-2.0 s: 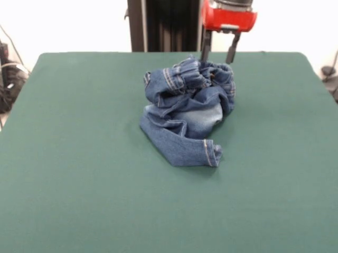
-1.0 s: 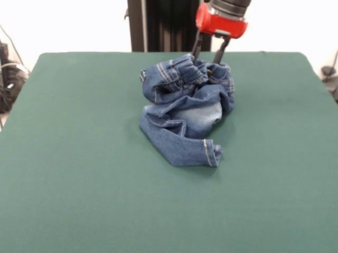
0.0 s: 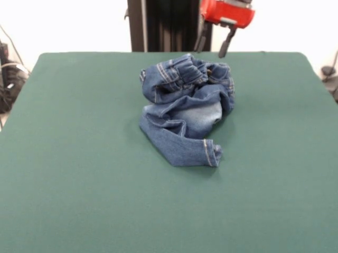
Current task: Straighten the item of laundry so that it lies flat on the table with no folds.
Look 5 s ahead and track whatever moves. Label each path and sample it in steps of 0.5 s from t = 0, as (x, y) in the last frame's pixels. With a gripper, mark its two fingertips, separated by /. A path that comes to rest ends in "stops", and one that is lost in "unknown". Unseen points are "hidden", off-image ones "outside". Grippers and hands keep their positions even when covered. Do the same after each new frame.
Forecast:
gripper: (221, 55)/(204, 52) (218, 54)/(200, 50) (214, 56)/(195, 49) (210, 50)/(191, 42) (203, 50)/(183, 42) (195, 56)/(175, 49) (202, 62)/(183, 57) (212, 63)/(194, 58) (217, 63)/(201, 58) (206, 63)/(190, 56) (199, 61)/(183, 53)

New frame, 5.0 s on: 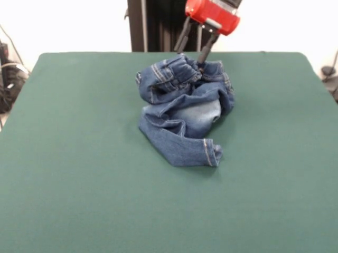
blue denim jeans: (185, 108) (184, 105) (178, 100) (176, 107) stops
gripper: (201, 61)/(185, 54) (190, 56)/(172, 48) (191, 57)/(171, 49) (200, 58)/(181, 50) (204, 61)/(185, 54) (205, 69)/(185, 63) (215, 76)/(195, 71) (218, 81)/(197, 77) (217, 86)/(197, 82) (211, 92)/(190, 87) (188, 91)/(168, 86)

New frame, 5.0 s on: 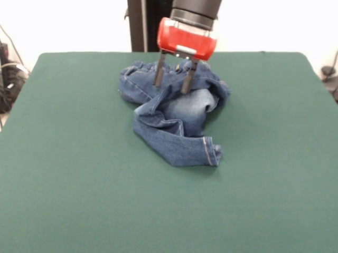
blue denim jeans: (175, 108) (175, 108) (175, 109) (176, 113) (179, 115) (176, 114) stops
gripper: (186, 91)/(165, 86) (175, 99)/(154, 95) (169, 106)/(169, 106) (199, 100)/(199, 100) (226, 88)/(226, 88) (282, 77)/(282, 77) (325, 61)/(325, 61) (292, 56)/(270, 50) (226, 54)/(204, 45) (164, 87)/(143, 77) (177, 113)/(158, 105)

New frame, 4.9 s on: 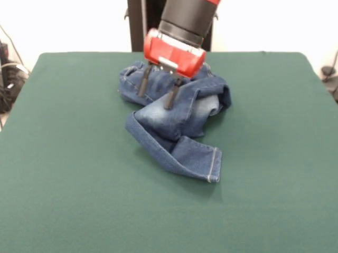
blue denim jeans: (176, 114) (178, 118) (178, 118) (184, 115) (203, 111) (217, 111) (224, 109) (231, 107) (247, 108) (262, 108) (265, 108)
gripper: (171, 110)/(152, 101) (184, 121)/(169, 117) (171, 118)/(171, 118) (192, 110)/(192, 110) (261, 95)/(261, 95) (315, 83)/(315, 83) (313, 82)/(313, 82) (319, 77)/(319, 77) outside outside outside

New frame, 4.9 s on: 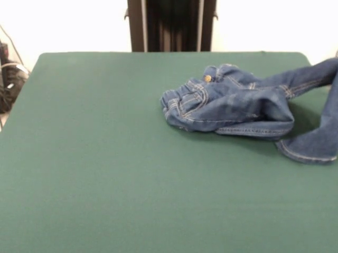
blue denim jeans: (264, 108) (269, 105) (273, 103) (275, 101) (281, 98) (282, 97) (283, 97) (281, 102) stops
gripper: outside outside outside outside outside outside outside outside outside/(328, 24) (289, 54)/(271, 53) (259, 68)/(242, 65)

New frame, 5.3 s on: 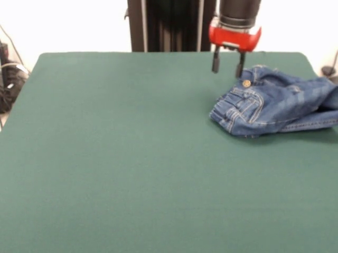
gripper: (228, 83)/(210, 78) (224, 89)/(207, 84) (224, 90)/(207, 85) (221, 90)/(204, 84) (231, 79)/(214, 74) (252, 79)/(233, 75) (250, 92)/(231, 87) (249, 107)/(229, 102) (234, 110)/(216, 105) (230, 108)/(212, 102) (228, 107)/(211, 101)

